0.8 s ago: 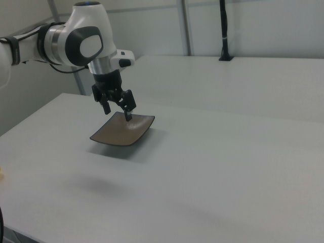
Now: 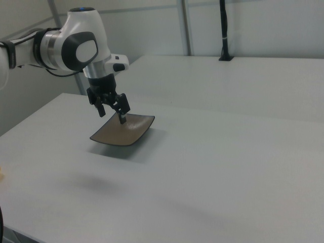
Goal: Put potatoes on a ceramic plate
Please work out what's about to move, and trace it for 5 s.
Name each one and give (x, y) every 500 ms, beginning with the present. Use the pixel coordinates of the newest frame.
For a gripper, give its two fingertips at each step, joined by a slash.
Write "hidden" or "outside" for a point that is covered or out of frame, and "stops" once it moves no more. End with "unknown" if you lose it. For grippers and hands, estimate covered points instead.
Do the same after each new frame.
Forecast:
yellow potato: (0, 170) (0, 170) (0, 170) (0, 170) (0, 170) (0, 170) (0, 170) (0, 170) (0, 169) (1, 156) (8, 140)
gripper: (123, 122)/(104, 116) (107, 121)/(89, 113) (68, 124)/(51, 116) (35, 127)/(18, 119) (11, 143)/outside outside outside outside outside outside (3, 146)/outside

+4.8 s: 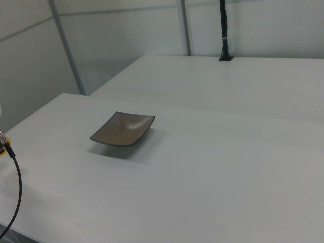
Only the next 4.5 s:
yellow potato: (2, 147) (20, 126) (51, 117) (89, 116) (116, 118) (135, 122) (123, 129) (124, 130) stops
gripper: outside (15, 131)/(4, 127) (61, 116)/(52, 110) (93, 119)/(85, 114) (108, 127)/(98, 121) (109, 126)/(97, 118) (110, 129)/(97, 123) (110, 127)/(93, 124) (119, 123)/(100, 118) (136, 126)/(118, 119)

